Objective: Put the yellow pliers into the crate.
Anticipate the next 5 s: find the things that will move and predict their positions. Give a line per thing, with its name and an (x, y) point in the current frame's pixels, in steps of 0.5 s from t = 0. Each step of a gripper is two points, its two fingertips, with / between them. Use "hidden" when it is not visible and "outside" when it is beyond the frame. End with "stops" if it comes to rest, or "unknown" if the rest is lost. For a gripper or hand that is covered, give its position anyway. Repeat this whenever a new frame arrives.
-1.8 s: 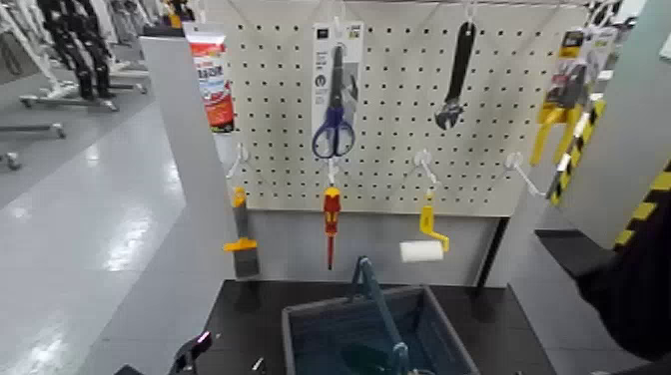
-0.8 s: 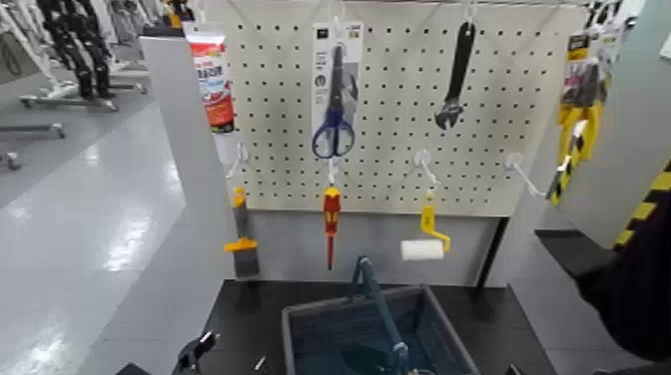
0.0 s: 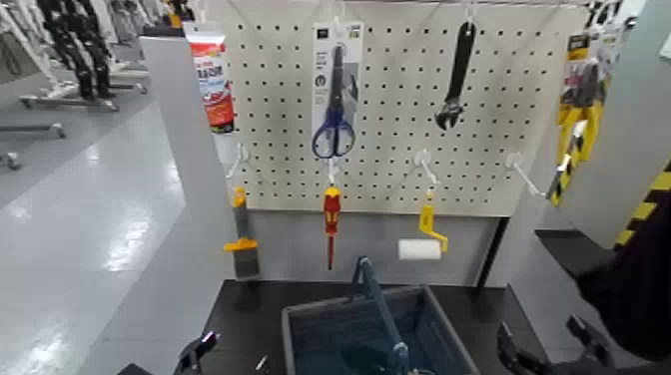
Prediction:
yellow pliers in packaging: (581, 91) (581, 91) (572, 91) (570, 91) (569, 91) (563, 91) (567, 91) (562, 90) (568, 89) (574, 84) (579, 78)
robot's left gripper: (215, 340)/(267, 365) (216, 339)/(268, 364) (218, 336)/(270, 361) (220, 334)/(271, 359) (221, 333)/(273, 358) (222, 331)/(274, 357) stops
robot's right gripper: (503, 334)/(572, 325) (530, 295)/(602, 288) (556, 255)/(629, 248) (578, 205)/(650, 197) (593, 151)/(665, 137) (584, 123)/(637, 109) (565, 123)/(595, 106) (551, 114)/(573, 96) (534, 107)/(542, 98) (537, 95)/(538, 94) (540, 91)/(541, 89)

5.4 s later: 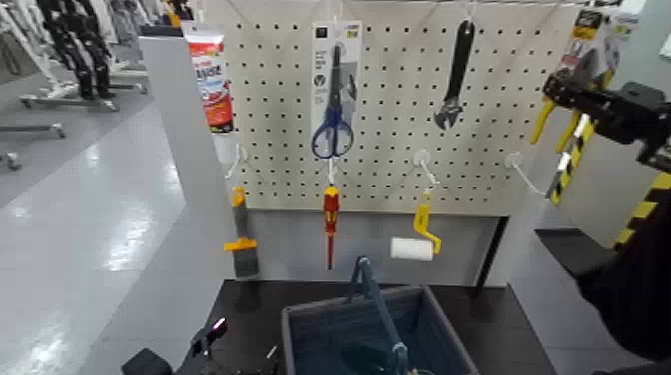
yellow pliers in packaging: (584, 73) (551, 118) (518, 163) (483, 207) (448, 250) (431, 282) (422, 305) (410, 328) stops
robot's right gripper: (547, 86)/(549, 84) (546, 83)/(548, 81) (499, 138)/(501, 137) (447, 220)/(448, 219) (422, 256)/(424, 254) (407, 289)/(408, 288) (401, 309)/(402, 308) (397, 317)/(410, 305) (401, 320)/(422, 301) (405, 301)/(434, 278) (423, 299)/(467, 281)

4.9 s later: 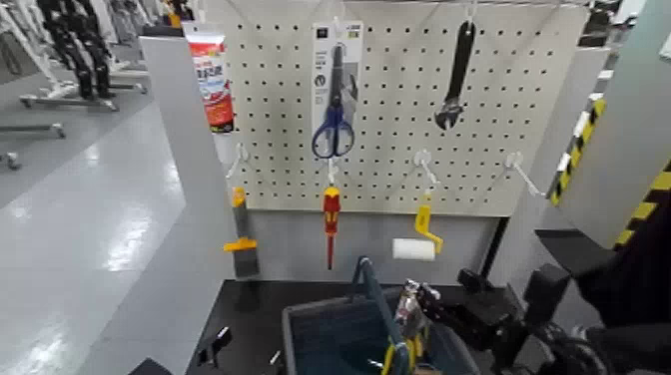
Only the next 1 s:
robot's right gripper: (421, 296)/(462, 277) (435, 319)/(487, 302) (443, 361)/(502, 347)

